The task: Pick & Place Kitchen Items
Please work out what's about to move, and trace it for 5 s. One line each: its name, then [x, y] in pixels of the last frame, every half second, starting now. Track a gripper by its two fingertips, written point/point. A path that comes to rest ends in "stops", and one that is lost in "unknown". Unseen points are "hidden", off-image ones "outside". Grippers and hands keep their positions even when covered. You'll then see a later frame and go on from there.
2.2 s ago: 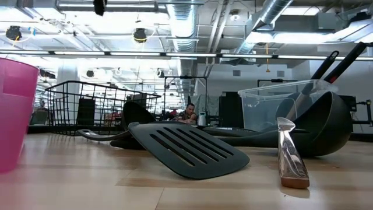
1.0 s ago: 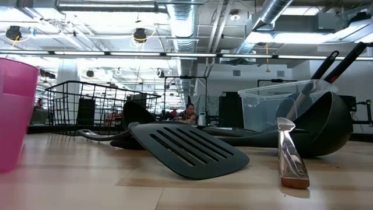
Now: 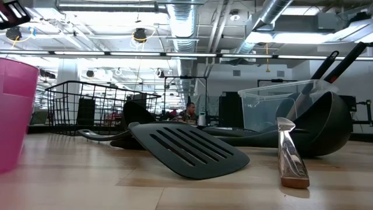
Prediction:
robot's left gripper: outside outside outside outside outside outside outside outside outside outside [138, 53]/[122, 38]

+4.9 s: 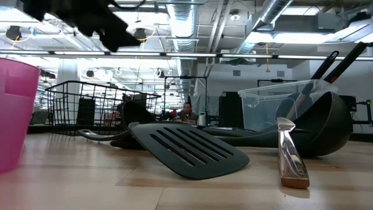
robot's left gripper: [140, 43]/[128, 27] [134, 90]/[109, 83] [135, 110]/[108, 107] [138, 124]/[111, 120] [129, 133]/[101, 131] [128, 131]/[101, 127] [127, 129]/[101, 125] [127, 129]/[101, 125] [130, 129]/[103, 126] [133, 128]/[106, 126] [135, 127]/[109, 124]

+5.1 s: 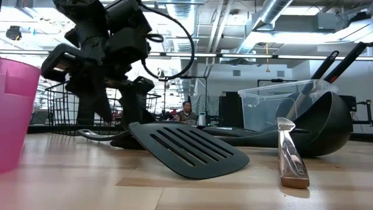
robot's left gripper: [140, 123]/[114, 120] [143, 120]/[118, 116] [144, 120]/[119, 117] [147, 119]/[124, 116] [154, 114]/[132, 112] [155, 113]/[134, 111] [160, 114]/[144, 116] [162, 112]/[147, 115] [163, 111]/[149, 113] [165, 110]/[152, 111] [167, 108]/[155, 110]

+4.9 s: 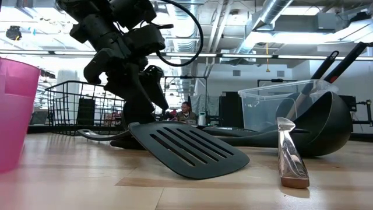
black slotted spatula: [175, 146] [175, 146] [175, 146] [175, 146] [175, 146] [176, 138] [174, 100] [172, 62] [170, 32] hidden hidden
robot's left gripper: [167, 108]/[155, 111] [171, 105]/[161, 106] [166, 106]/[148, 104] [154, 121]/[128, 120] [140, 146]/[109, 148] [130, 149]/[117, 151] [139, 117]/[134, 117] [153, 71]/[150, 70] [158, 50]/[156, 49] [170, 3]/outside outside

